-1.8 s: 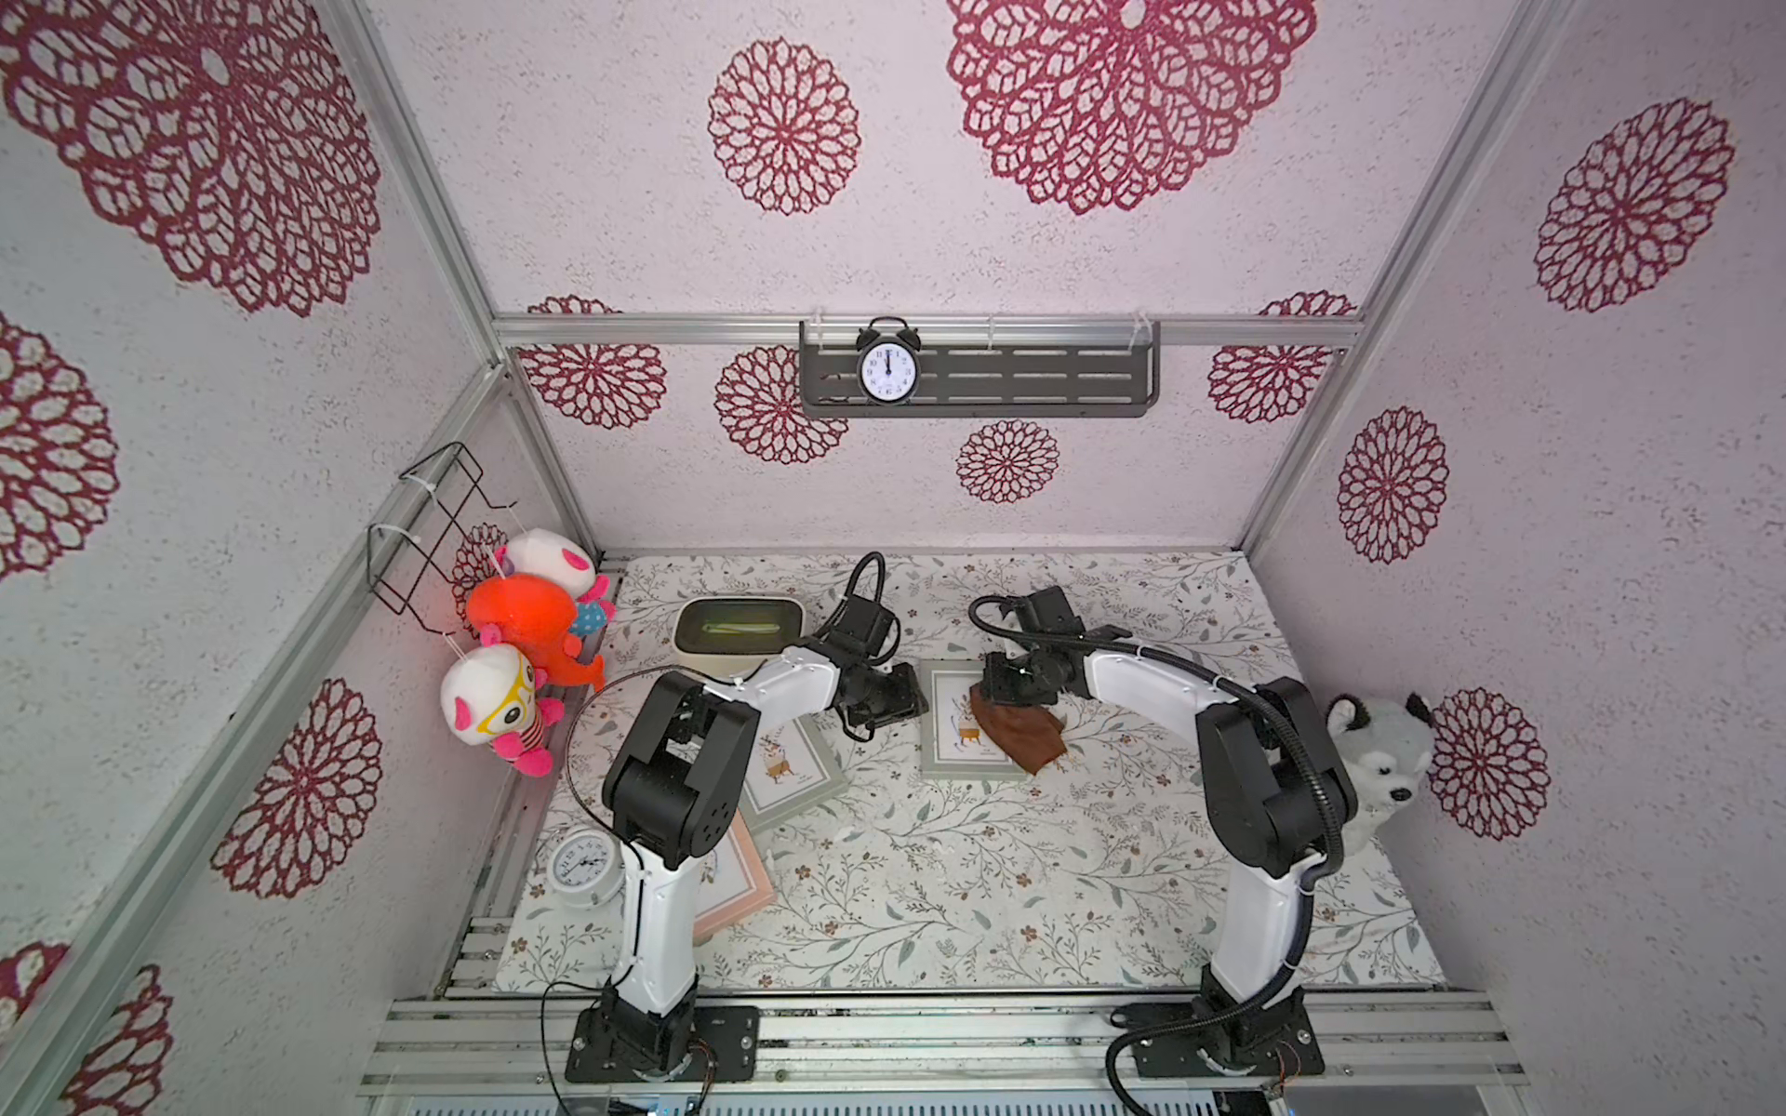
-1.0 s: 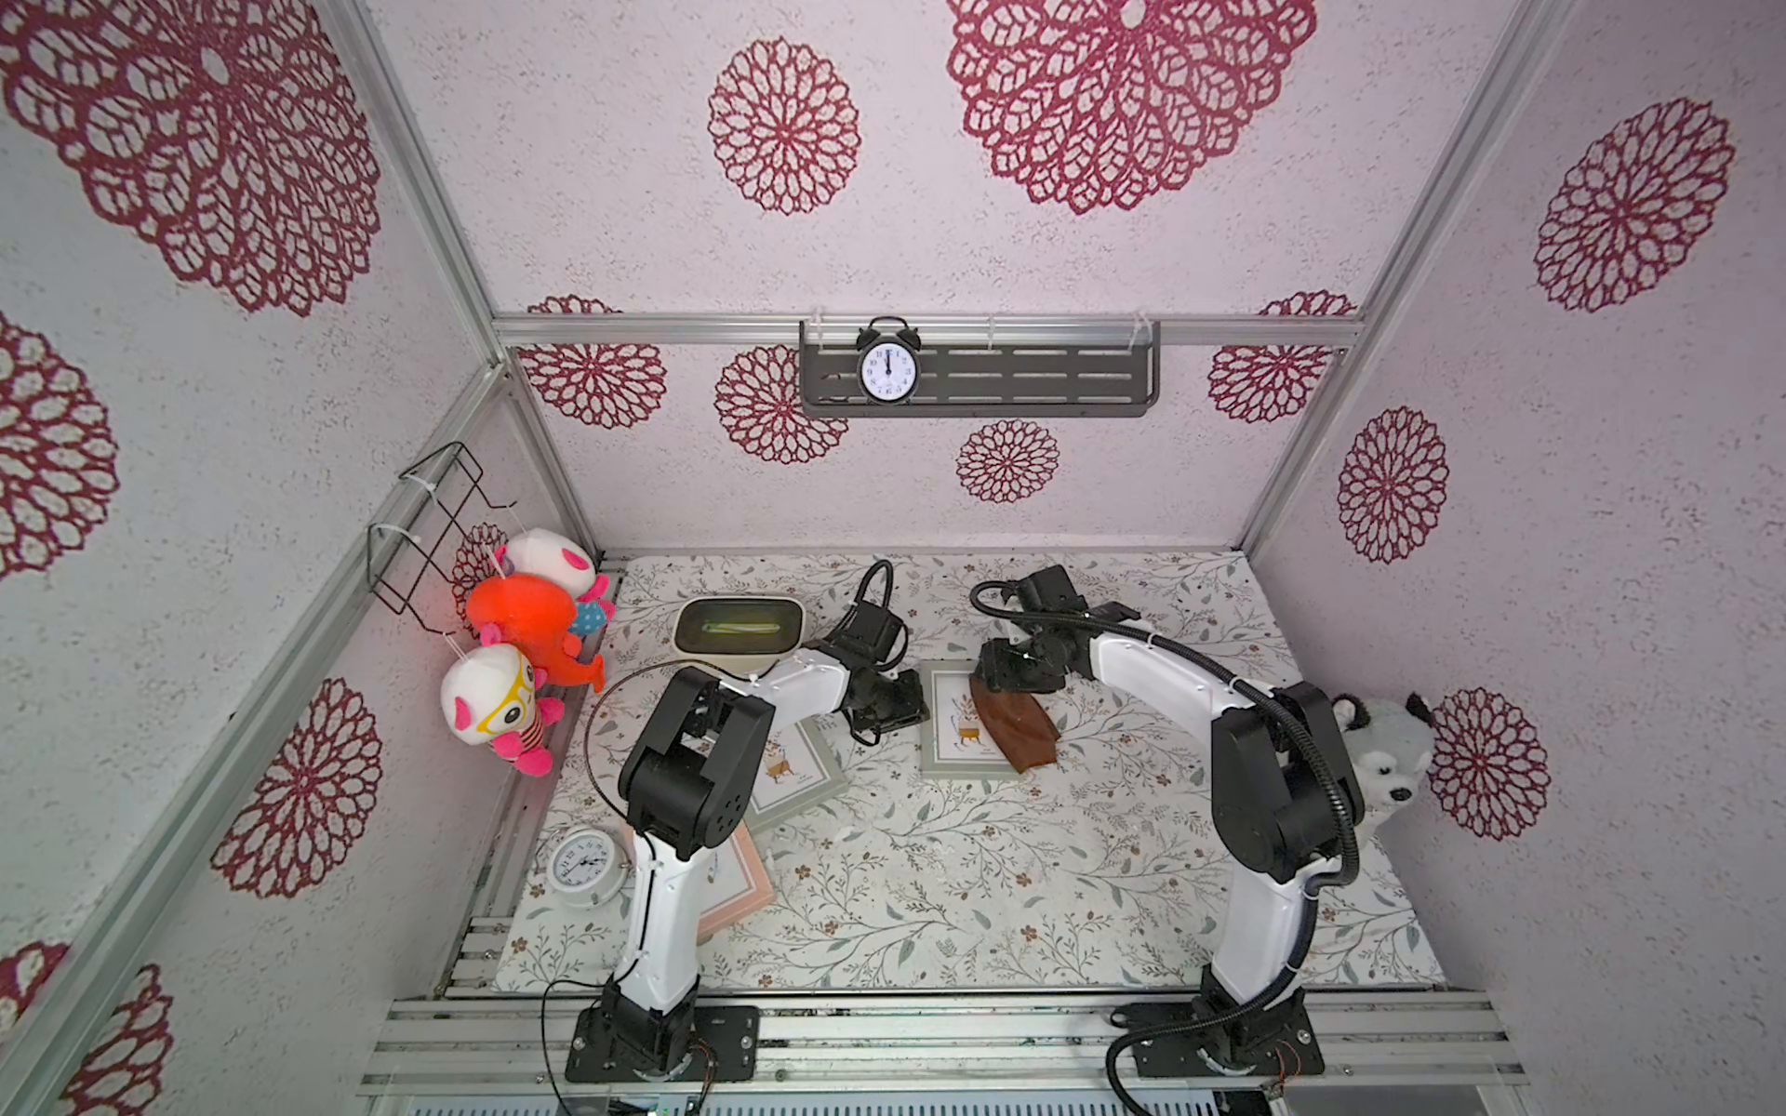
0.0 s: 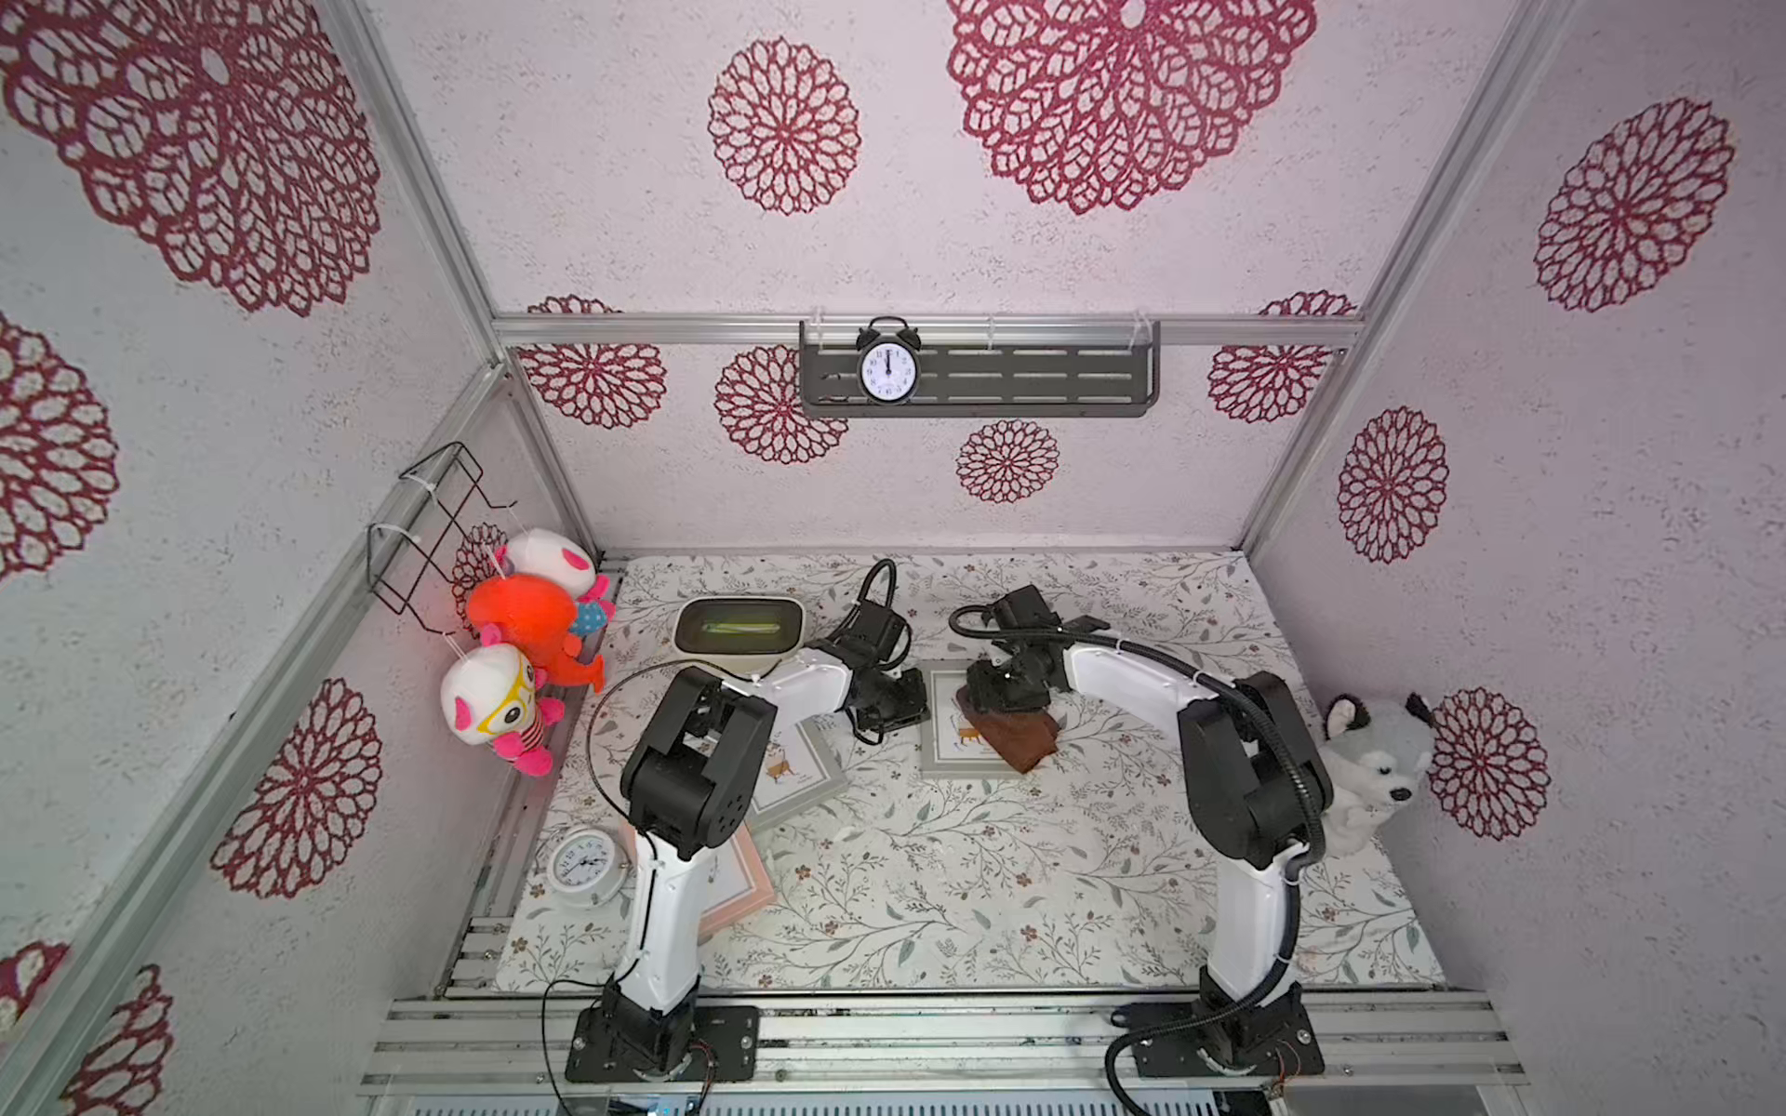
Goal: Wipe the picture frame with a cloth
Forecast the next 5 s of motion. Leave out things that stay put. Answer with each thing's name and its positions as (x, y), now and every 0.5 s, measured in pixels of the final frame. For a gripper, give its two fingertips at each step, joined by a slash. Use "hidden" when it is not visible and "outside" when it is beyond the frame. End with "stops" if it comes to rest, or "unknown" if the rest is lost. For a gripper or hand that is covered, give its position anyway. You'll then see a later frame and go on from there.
robot's right gripper: (965, 702)/(998, 700) (970, 706)/(985, 704) (972, 707)/(979, 706) (969, 706)/(975, 705) (970, 700)/(976, 699) (963, 696)/(969, 695) stops

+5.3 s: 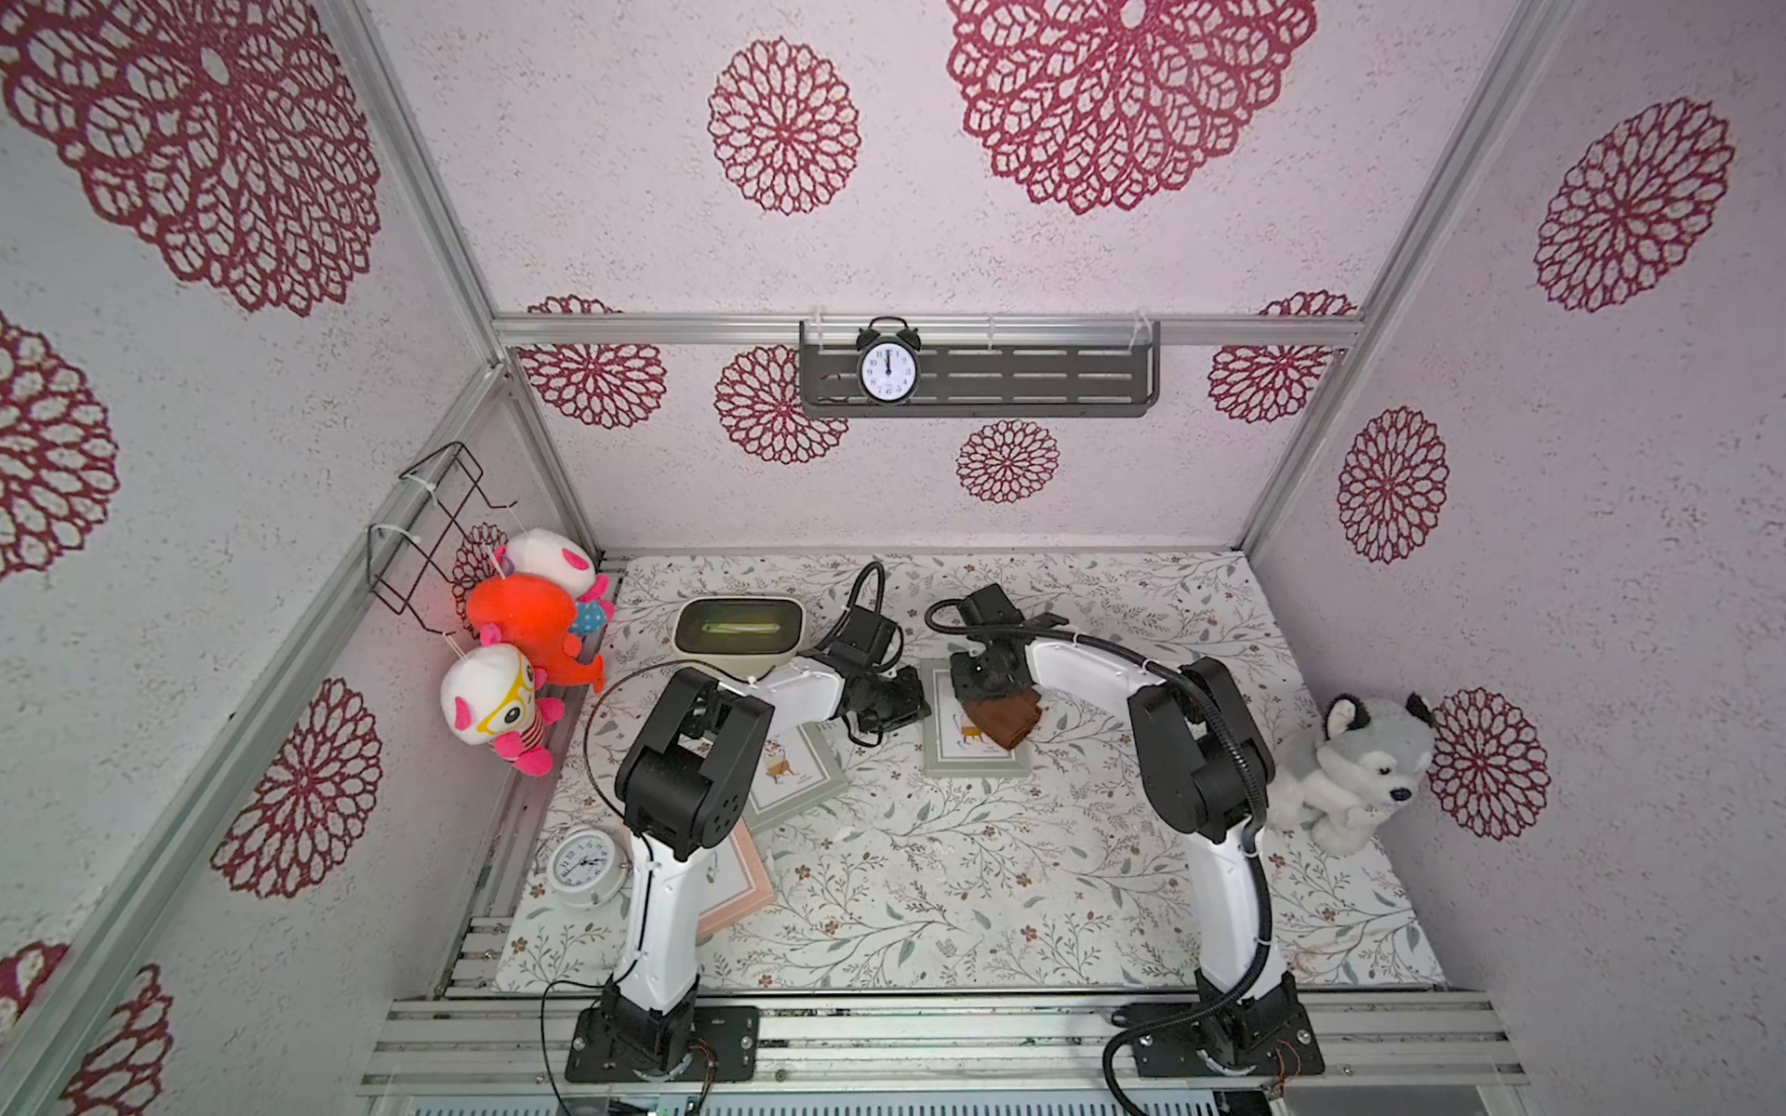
robot's right gripper: (966, 689)/(971, 688) (973, 691)/(979, 690) (978, 704)/(984, 703) (985, 716)/(991, 715) (980, 713)/(986, 712) (977, 715)/(983, 714) (970, 729)/(975, 726) (975, 724)/(980, 722) (973, 719)/(979, 717) (963, 710)/(969, 709) (962, 705)/(968, 704)

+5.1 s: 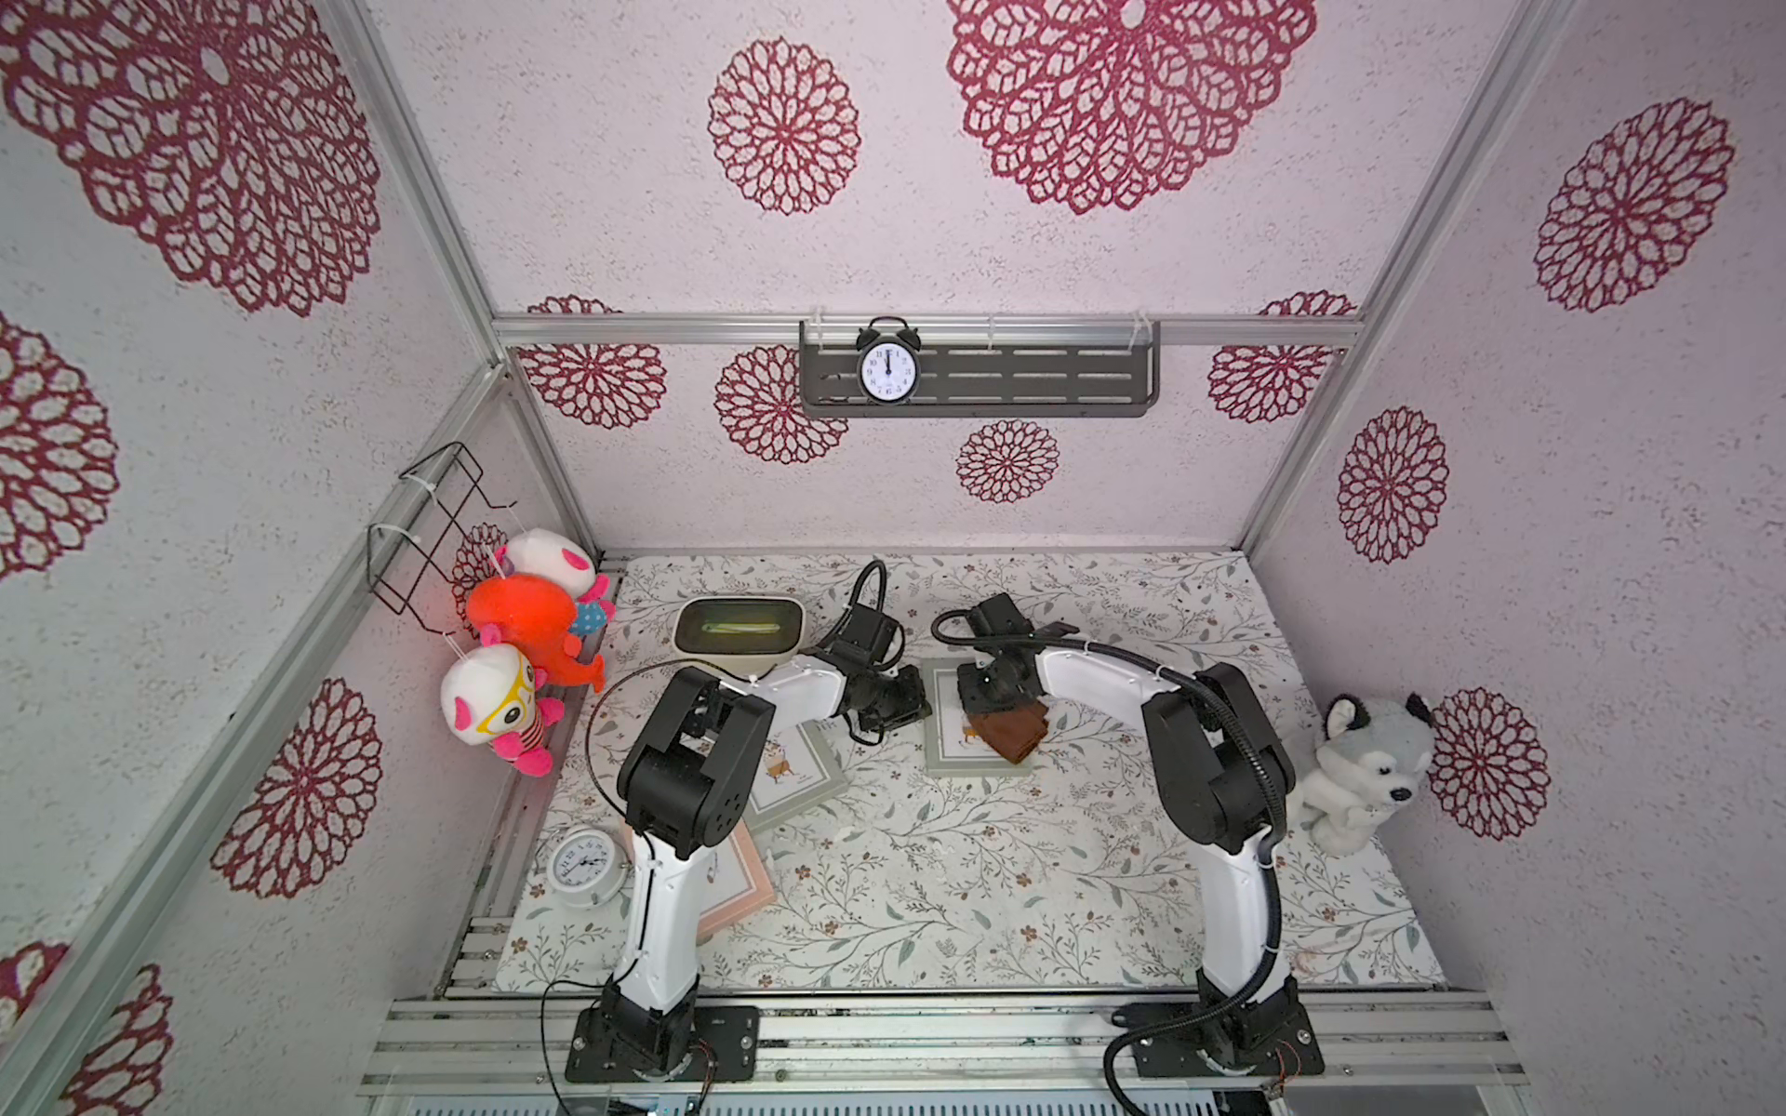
brown cloth: (1007, 723) (1007, 725) (1003, 736) (1000, 744) (1003, 743) (1007, 747) (1011, 752) (1035, 756) (1049, 747) (1063, 729) (1035, 762)
robot's right gripper: (975, 701)/(981, 700) (978, 699)/(984, 699) (982, 727)/(988, 725) (967, 740)/(971, 738) (964, 736)/(969, 733) (960, 743)/(965, 740) (967, 744)/(972, 740) (986, 747)/(990, 742) (1007, 733)/(1013, 730) (1049, 685)/(1056, 685) (1007, 728)/(1012, 727)

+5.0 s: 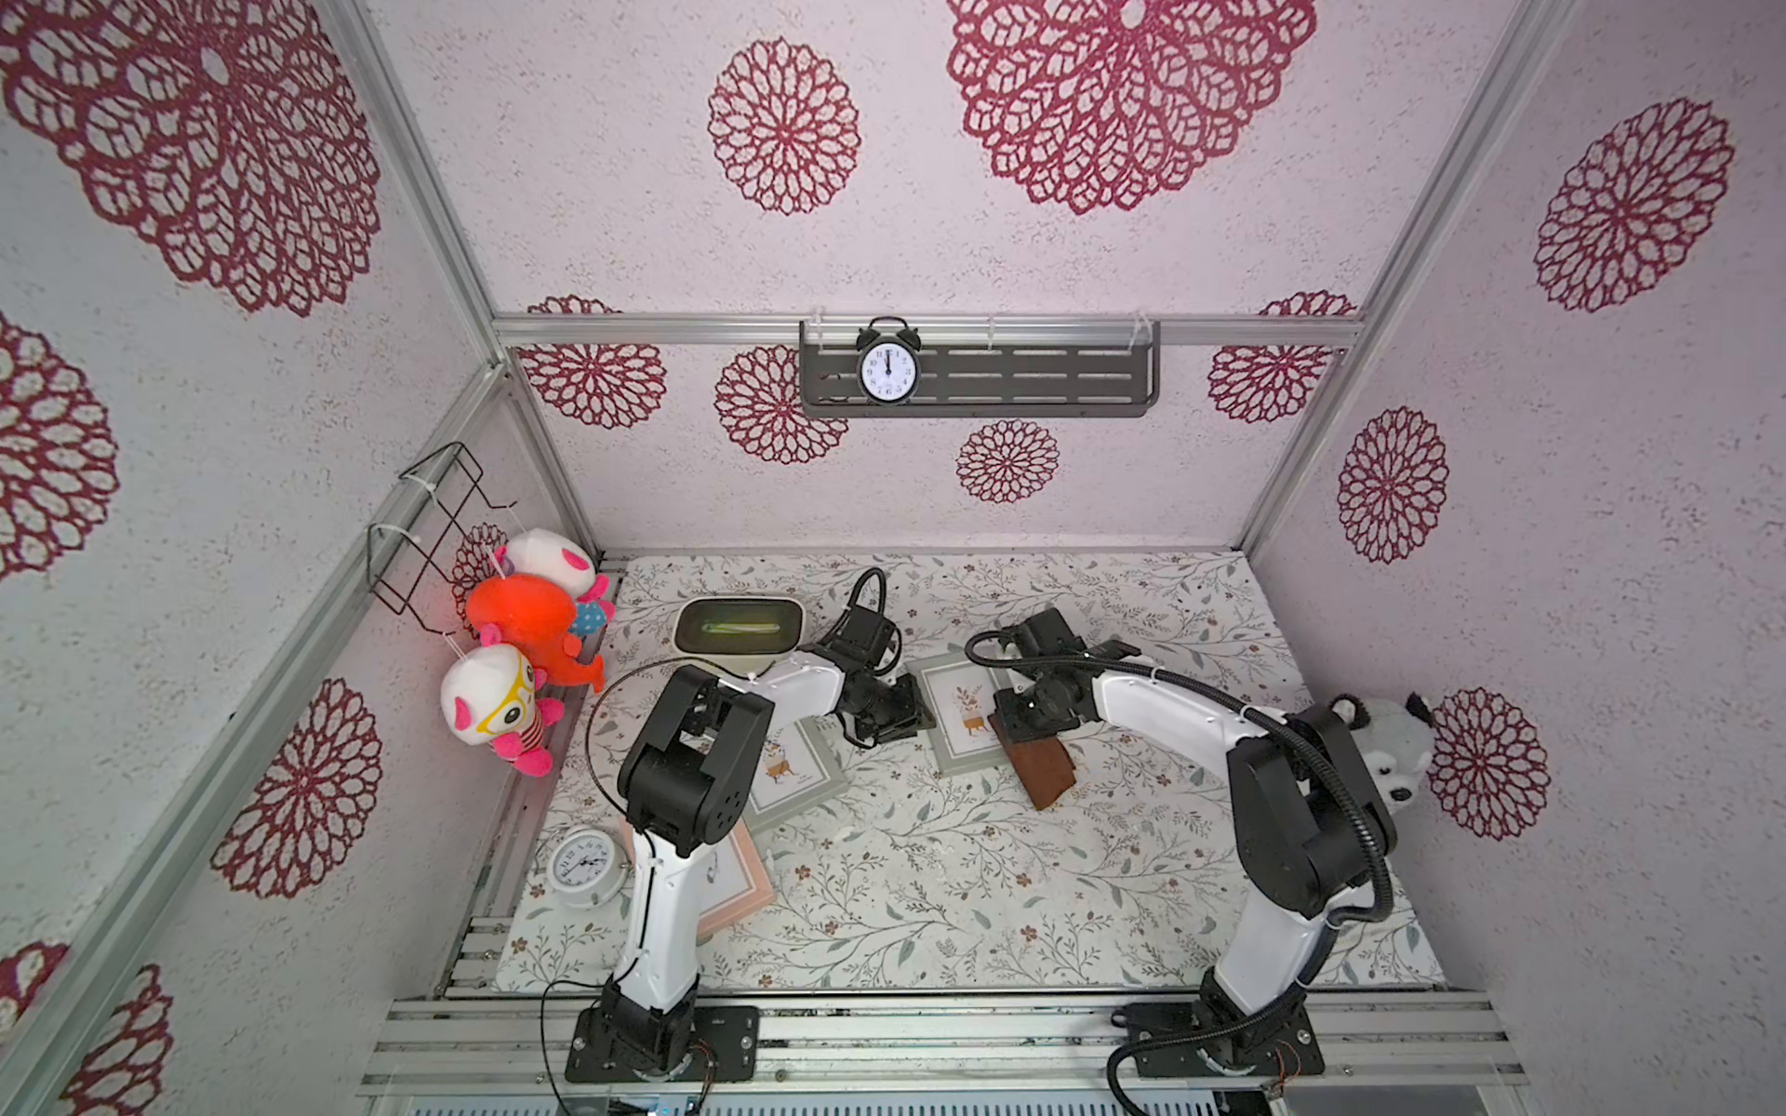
brown cloth: (1035, 762) (1031, 756) (1014, 753) (1063, 748) (1105, 748) (1147, 748) (1172, 762) (1175, 762) (1110, 755) (1045, 749) (1015, 730)
grey picture frame: (971, 711) (977, 711) (977, 711) (993, 715) (1016, 720) (1038, 725) (1136, 742) stops
robot's left gripper: (917, 730)/(935, 723) (924, 727)/(934, 723) (925, 727)/(934, 723) (928, 724)/(936, 720) (936, 710)/(945, 706) (987, 715)/(999, 709) (1077, 737)/(1089, 730) (1098, 717)/(1109, 711) (1018, 711)/(1046, 701) (790, 732)/(851, 701) (726, 759)/(788, 723)
robot's right gripper: (1006, 728)/(1012, 727) (1003, 730)/(1009, 728) (979, 733)/(985, 732) (980, 732)/(986, 730) (1112, 681)/(1119, 682) (1139, 694)/(1146, 695) (1169, 699)/(1177, 701) (1170, 700)/(1177, 702) (1108, 692)/(1114, 693) (1003, 713)/(1035, 715) (988, 654)/(1034, 657)

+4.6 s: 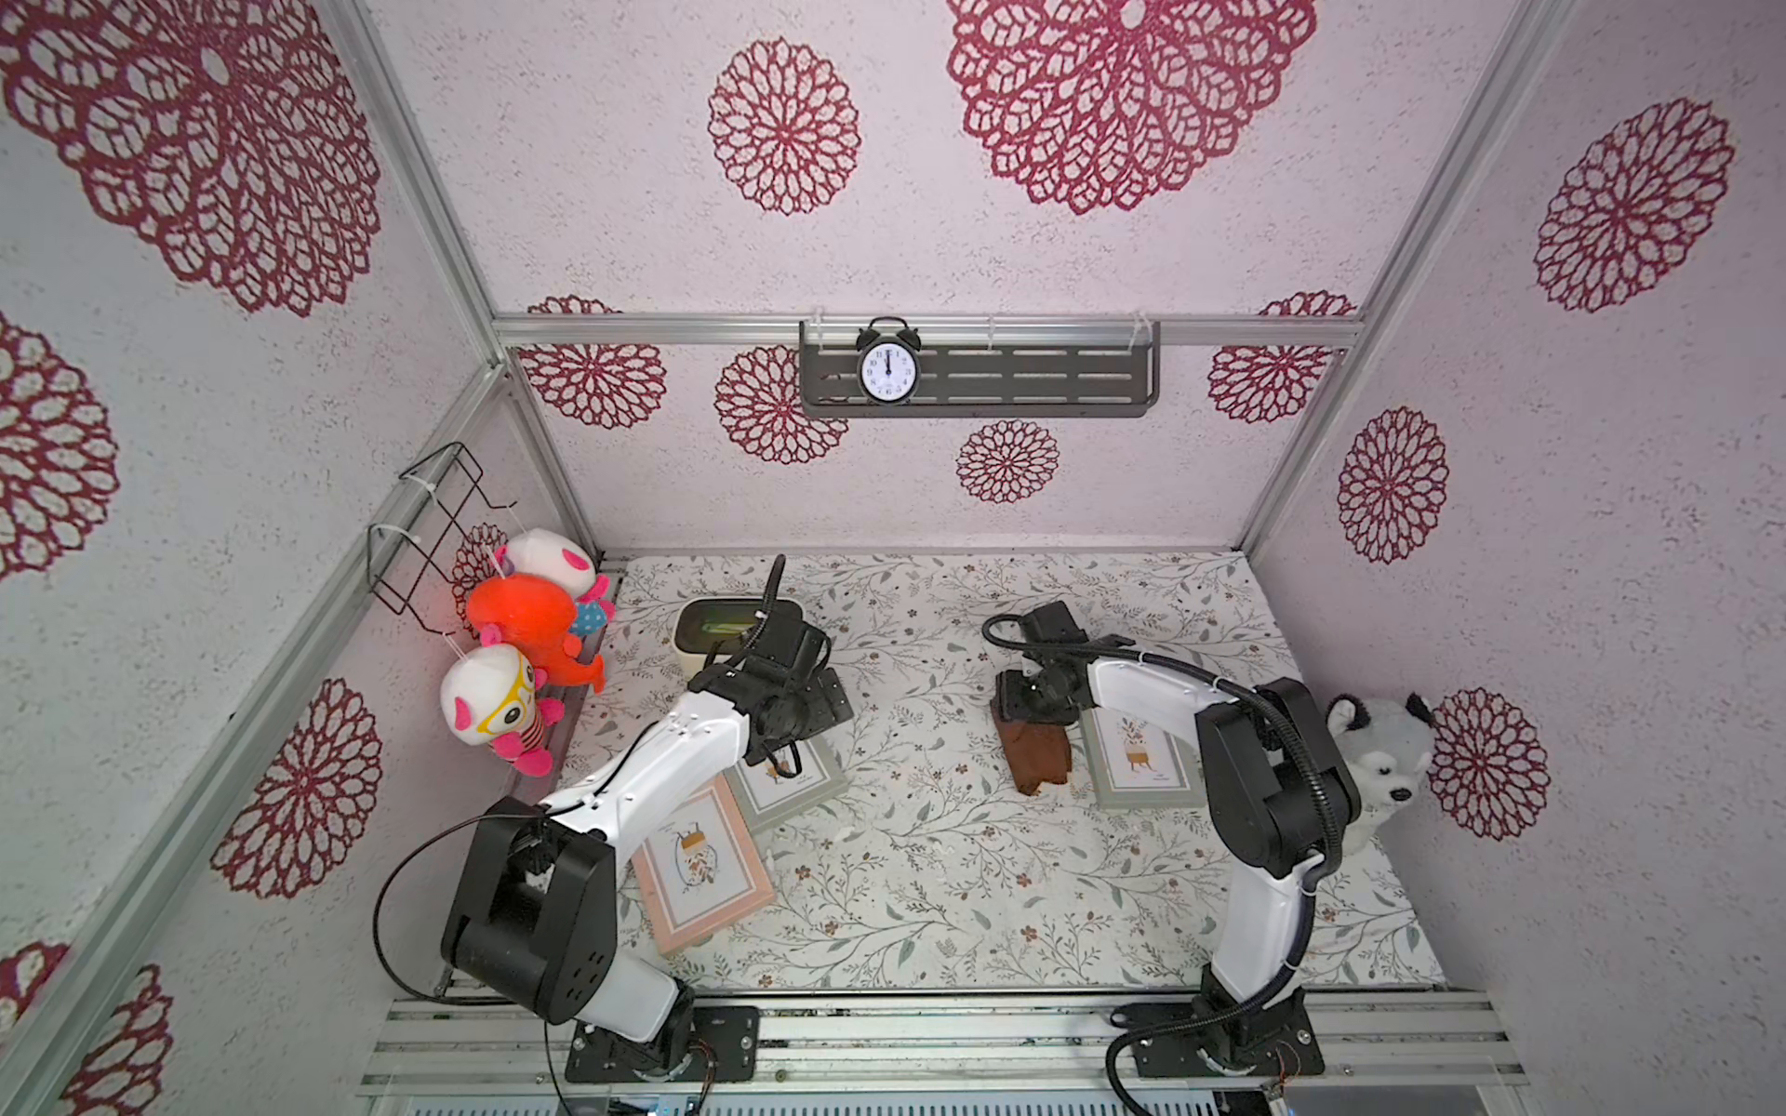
grey picture frame: (773, 759) (773, 759) (773, 759) (773, 759) (838, 748) (860, 748) (872, 751) (893, 756) stops
robot's left gripper: (773, 735)/(836, 703) (718, 765)/(780, 728) (672, 770)/(727, 722) (662, 769)/(717, 719) (691, 770)/(741, 724) (775, 756)/(808, 734) (810, 750)/(820, 744) (842, 755)/(851, 751) stops
robot's right gripper: (996, 707)/(1035, 710) (980, 660)/(1024, 662) (832, 747)/(864, 737) (813, 740)/(834, 733) (876, 748)/(896, 744) (903, 717)/(933, 718) (898, 732)/(915, 733) (933, 746)/(955, 747) (997, 700)/(1038, 700) (1001, 730)/(1035, 725) (994, 719)/(1030, 713)

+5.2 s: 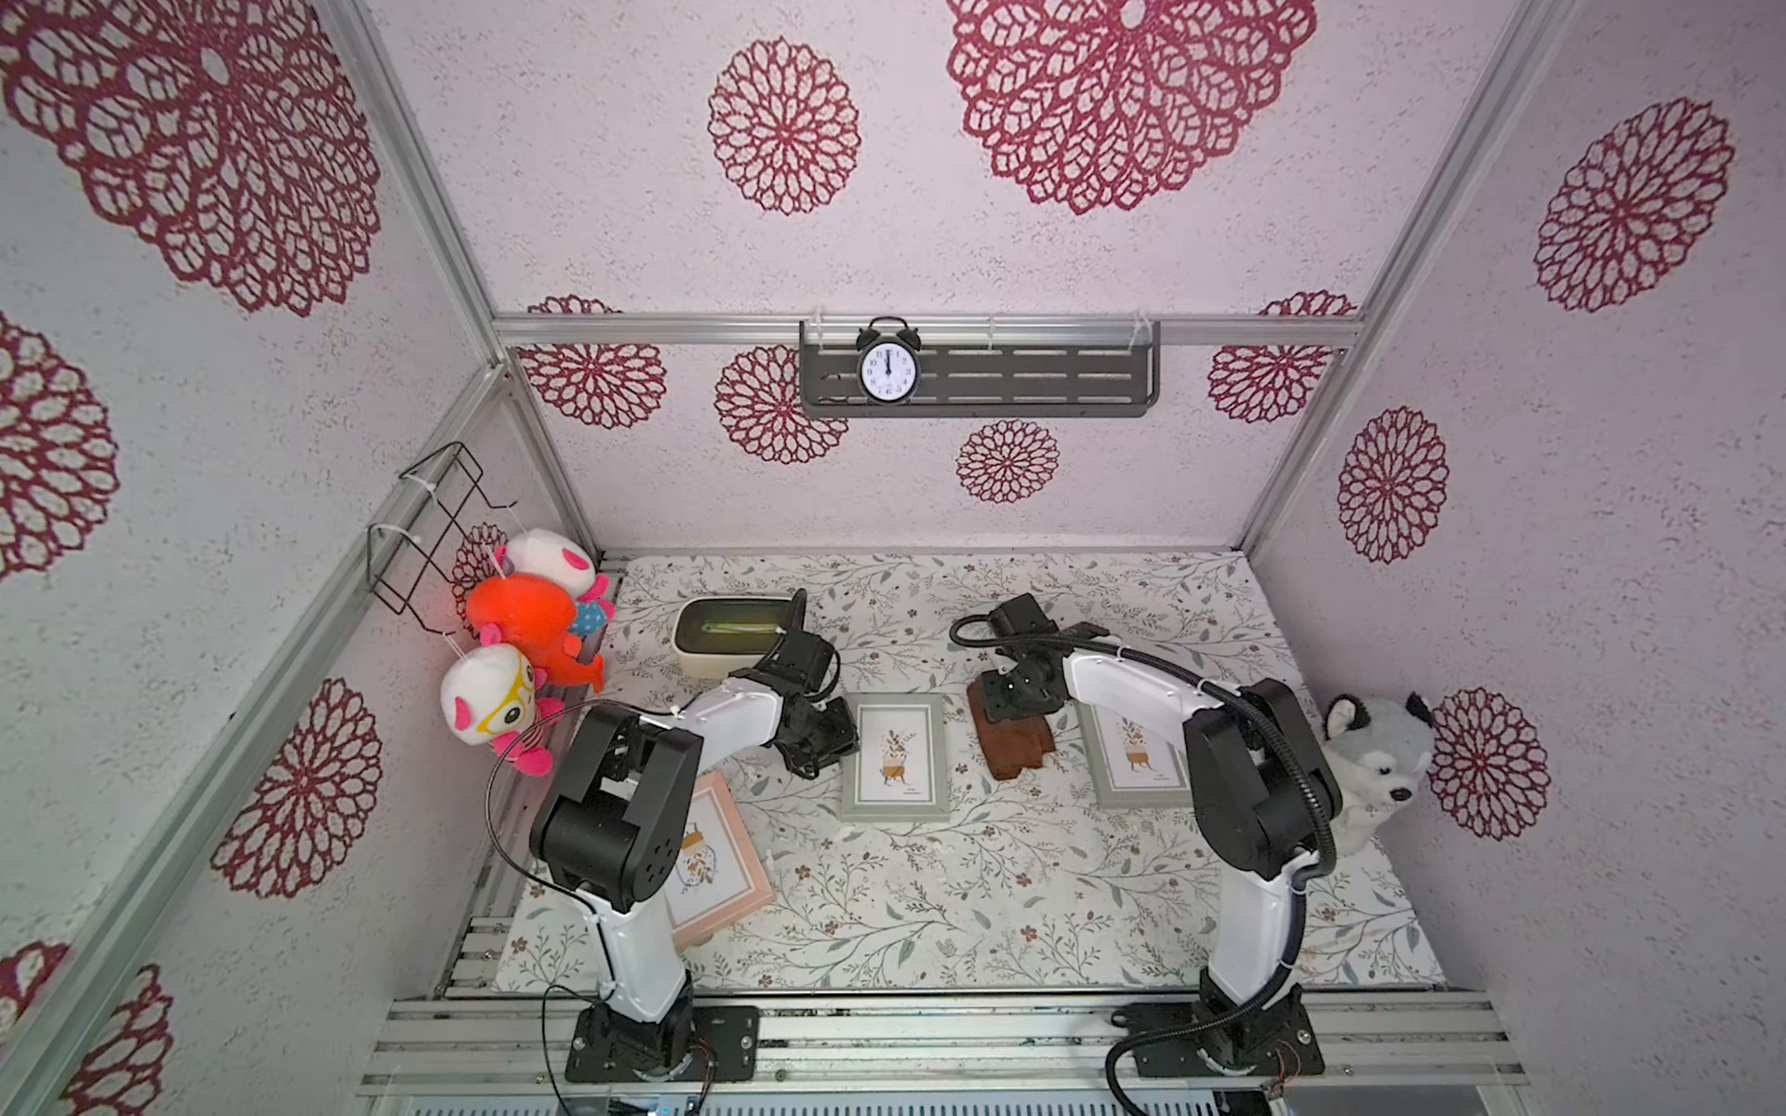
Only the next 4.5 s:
brown cloth: (1010, 725) (1010, 728) (990, 752) (967, 762) (961, 765) (964, 777) (965, 792) (966, 786) (964, 763) (963, 759)
robot's right gripper: (983, 710)/(1019, 703) (986, 718)/(1004, 715) (994, 740)/(998, 739) (944, 771)/(947, 770) (936, 718)/(939, 718) (946, 753)/(949, 752) (947, 771)/(951, 770) (941, 724)/(944, 723) (947, 760)/(951, 759) (950, 783)/(954, 782)

